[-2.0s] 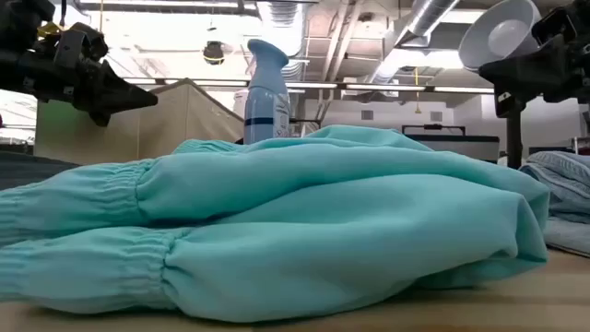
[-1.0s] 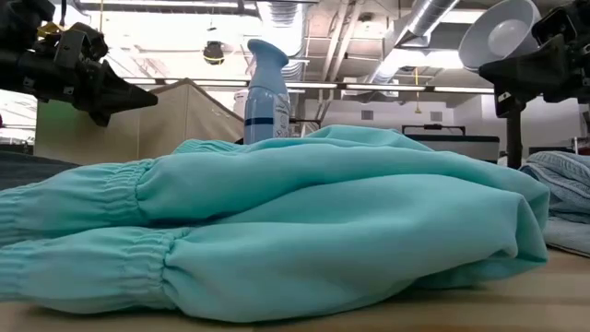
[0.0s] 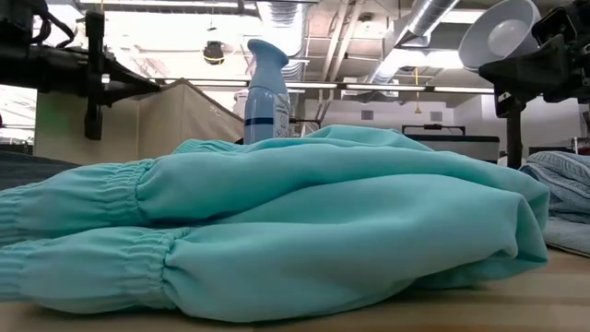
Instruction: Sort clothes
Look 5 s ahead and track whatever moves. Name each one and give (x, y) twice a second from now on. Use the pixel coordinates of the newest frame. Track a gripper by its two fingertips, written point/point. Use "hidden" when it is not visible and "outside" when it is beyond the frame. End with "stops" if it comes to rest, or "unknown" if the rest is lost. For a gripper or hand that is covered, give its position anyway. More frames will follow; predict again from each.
dark gray garment: (28, 180) (28, 180) (28, 180) (28, 180) (28, 180) (28, 180) (27, 185) (26, 189) (28, 186) (33, 178) (44, 123)
robot's left gripper: (159, 86)/(159, 86) (153, 21)/(153, 21) outside outside (22, 69)/(15, 47) (22, 141)/outside (17, 188)/outside (1, 229)/outside (2, 232)/outside outside outside
robot's right gripper: (486, 73)/(484, 75) (486, 73)/(484, 75) (483, 47)/(481, 50) outside outside outside outside outside outside stops

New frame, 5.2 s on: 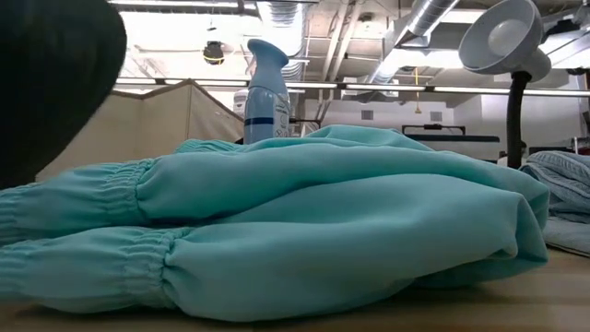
dark gray garment: (51, 88) (118, 88) (132, 43) (149, 24) (161, 27) (152, 34) (152, 36) (154, 37) (156, 37) (148, 40) (151, 49)

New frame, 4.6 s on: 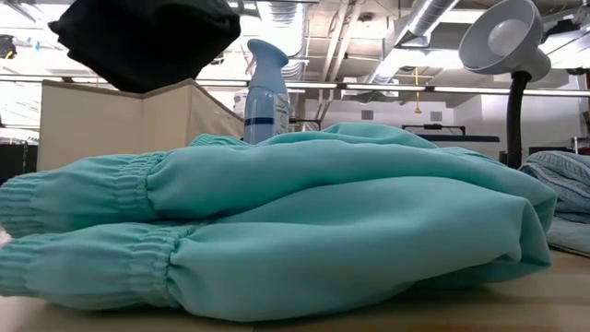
dark gray garment: (146, 41) (152, 51) (157, 63) (159, 79) (153, 94) (149, 103) hidden hidden hidden hidden hidden
robot's left gripper: outside outside (181, 9)/(183, 9) (187, 36)/(190, 37) (188, 54)/(192, 55) (197, 59)/(204, 58) (197, 60)/(205, 59) (201, 61)/(208, 59) (204, 57)/(211, 55) (207, 55)/(214, 52) (226, 40)/(232, 36)

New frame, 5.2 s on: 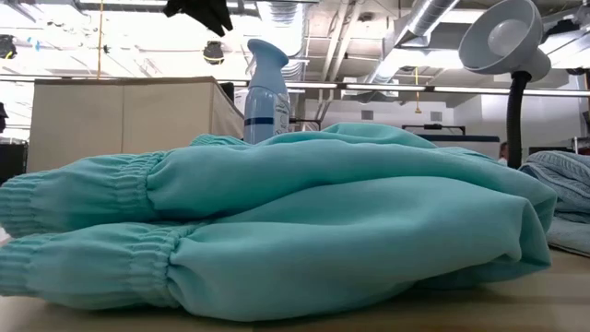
robot's left gripper: (225, 35)/(232, 30) (219, 27)/(225, 22) outside outside stops
robot's right gripper: outside outside (269, 13)/(279, 24) (277, 89)/(288, 96) (272, 107)/(291, 118) (279, 120)/(297, 124) (282, 145)/(295, 145) (282, 168)/(293, 166) (285, 173)/(291, 171) (285, 177)/(290, 175) (288, 177)/(289, 177)

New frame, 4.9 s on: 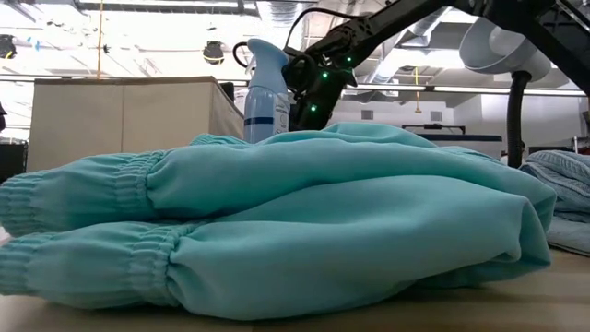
black garment: hidden hidden (281, 148) (282, 126) (282, 102) (279, 75) (277, 68) (275, 67) (266, 66) (253, 68) (243, 69)
robot's right gripper: (288, 177)/(289, 176) (287, 170)/(287, 170) (276, 123)/(276, 123) (278, 92)/(278, 92) (280, 23)/(280, 24) outside outside outside outside outside outside

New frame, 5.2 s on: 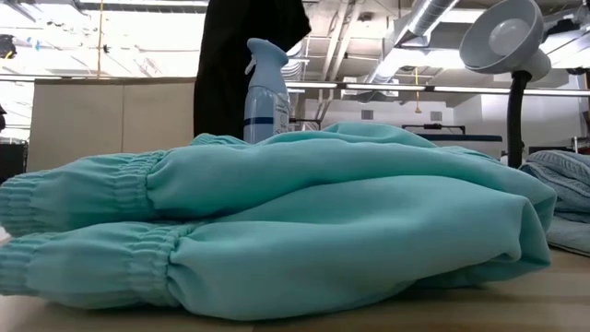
black garment: (240, 69) (227, 72) (212, 85) (210, 87) (210, 88) (210, 90) (209, 93) (207, 91) (199, 68) (195, 90) (189, 92)
robot's right gripper: outside outside (195, 15)/(195, 15) (176, 1)/(188, 24) outside/(218, 13) (214, 40)/(235, 55) (218, 82)/(235, 91) (212, 71)/(213, 72) outside (178, 31)/(184, 41) (190, 7)/(207, 27)

